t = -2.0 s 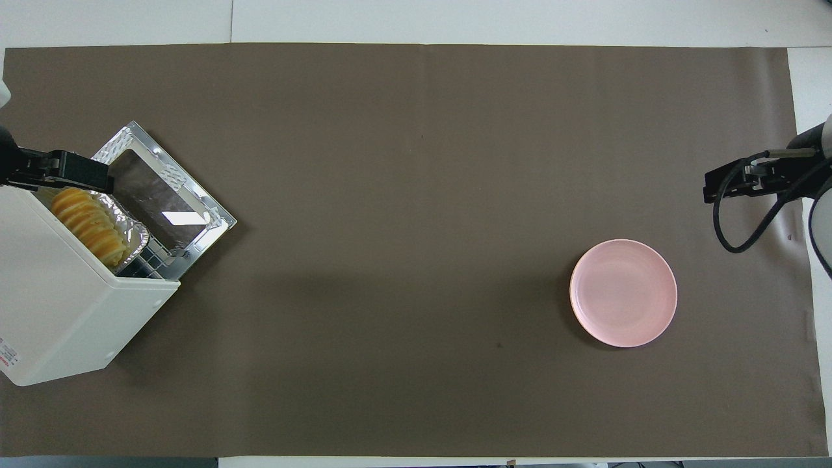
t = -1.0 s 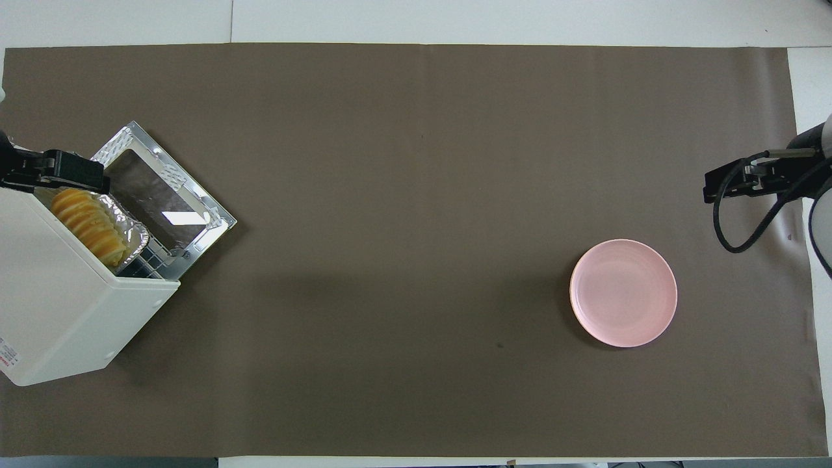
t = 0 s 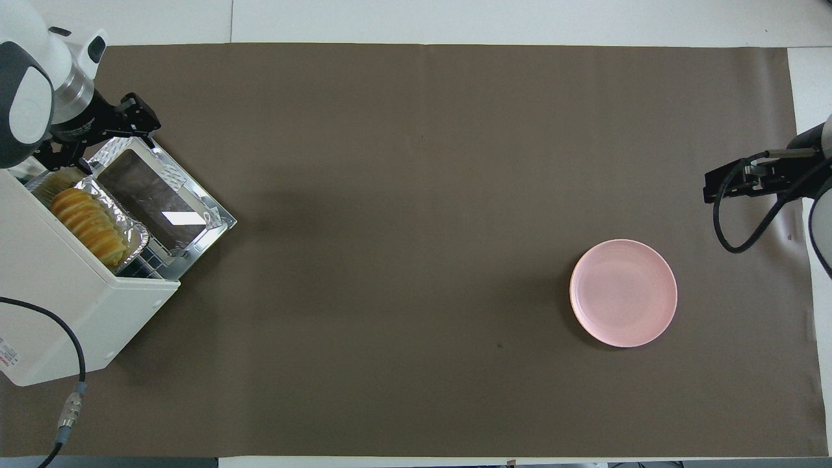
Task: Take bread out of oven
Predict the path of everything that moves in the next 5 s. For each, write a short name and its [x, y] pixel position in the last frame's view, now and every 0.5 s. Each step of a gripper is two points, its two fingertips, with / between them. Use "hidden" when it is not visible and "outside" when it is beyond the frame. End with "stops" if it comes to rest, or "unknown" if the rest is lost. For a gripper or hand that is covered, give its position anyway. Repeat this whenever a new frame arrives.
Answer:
aluminium foil tray: [90, 224] [90, 224] [90, 224] [90, 224] [90, 224] [90, 224] [91, 224] [96, 216] [133, 191] [233, 189] [313, 206]
golden ridged bread roll: [88, 226] [88, 226] [88, 226] [88, 226] [88, 226] [88, 226] [91, 226] [96, 218] [133, 191] [232, 189] [312, 206]
robot's left gripper: [143, 141]/[85, 166] [133, 139]/[82, 169] [138, 154]/[95, 187] [142, 163]/[100, 196] [143, 170]/[100, 204] [149, 178]/[107, 211] [146, 188]/[118, 211] [133, 198]/[132, 199] [156, 162]/[155, 163] [270, 164]/[269, 164] [348, 183]/[347, 183]

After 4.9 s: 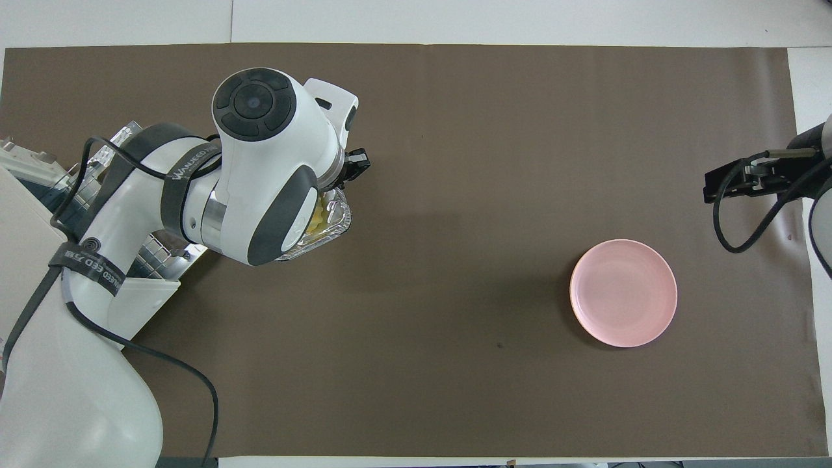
aluminium foil tray: [302, 204] [355, 213] [391, 225] [393, 239] [392, 246] [390, 252] stops
golden ridged bread roll: [300, 204] [355, 213] [392, 225] [394, 239] [392, 244] stops
robot's left gripper: [338, 180]/[337, 180] [417, 226]/[416, 226] [426, 245]/[425, 245] [424, 253]/[424, 253] [423, 259]/[418, 258] [437, 233]/[401, 234] [365, 167]/[307, 178] [166, 177]/[94, 178] [87, 216]/[11, 221] [93, 213]/[17, 211] [95, 207]/[18, 204]

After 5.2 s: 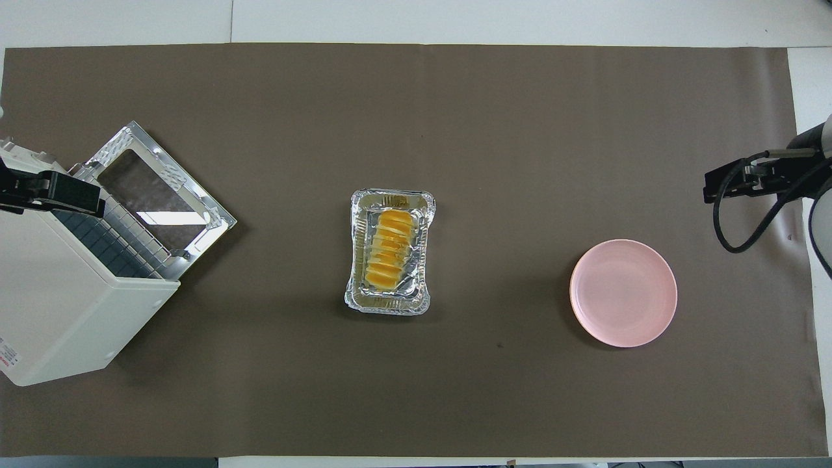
aluminium foil tray: [390, 252] [390, 252] [390, 252] [390, 252] [390, 252] [390, 252] [390, 252] [390, 252] [397, 243] [416, 218] [530, 146]
golden ridged bread roll: [390, 250] [390, 250] [390, 250] [390, 250] [390, 250] [390, 250] [390, 250] [390, 250] [397, 241] [416, 216] [524, 145]
robot's right gripper: [779, 195]/[709, 195] [760, 201]/[691, 204] [619, 195]/[558, 202] [517, 235]/[464, 237] [464, 258]/[416, 254] [455, 256]/[408, 252] [453, 257]/[411, 253] [450, 263]/[415, 259] [425, 266]/[419, 265] [451, 233]/[450, 233] [577, 152]/[576, 151]

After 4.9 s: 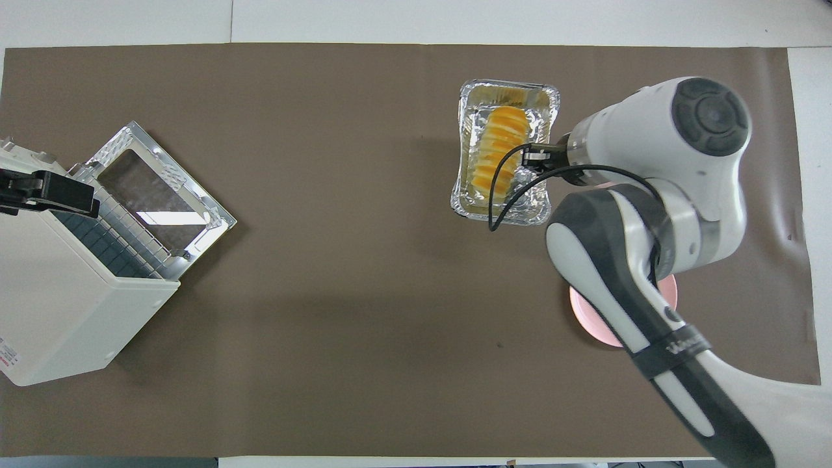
aluminium foil tray: [504, 152] [627, 121] [622, 141] [612, 166] [610, 169] stops
golden ridged bread roll: [499, 151] [615, 122] [610, 143] [601, 167] [598, 170] [598, 170] [595, 171] [594, 172] [619, 172] [636, 233] [635, 277]
robot's right gripper: [544, 169]/[543, 169] [666, 136]/[665, 136] [652, 156]/[651, 156] [639, 180]/[639, 180] [656, 166]/[628, 165] [644, 154]/[600, 155] [621, 164]/[579, 165] [601, 168]/[588, 168] [621, 160]/[617, 160] [641, 230]/[636, 230] [636, 280]/[632, 280]

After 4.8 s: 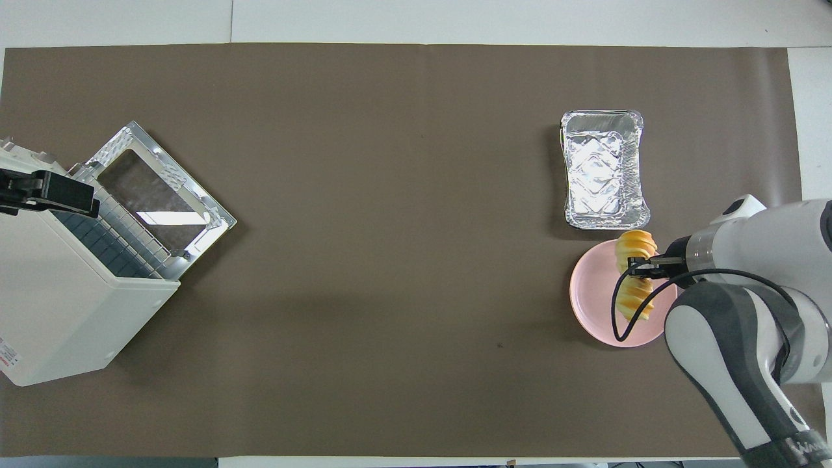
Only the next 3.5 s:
golden ridged bread roll: [636, 276] [633, 280] [624, 281] stops
robot's right gripper: [638, 272]/[634, 272] [638, 278]/[634, 278] [634, 279]/[625, 279] [679, 259]/[631, 258] [773, 244]/[707, 243] [814, 207]/[741, 206] [823, 212]/[749, 210] [829, 216]/[755, 213]

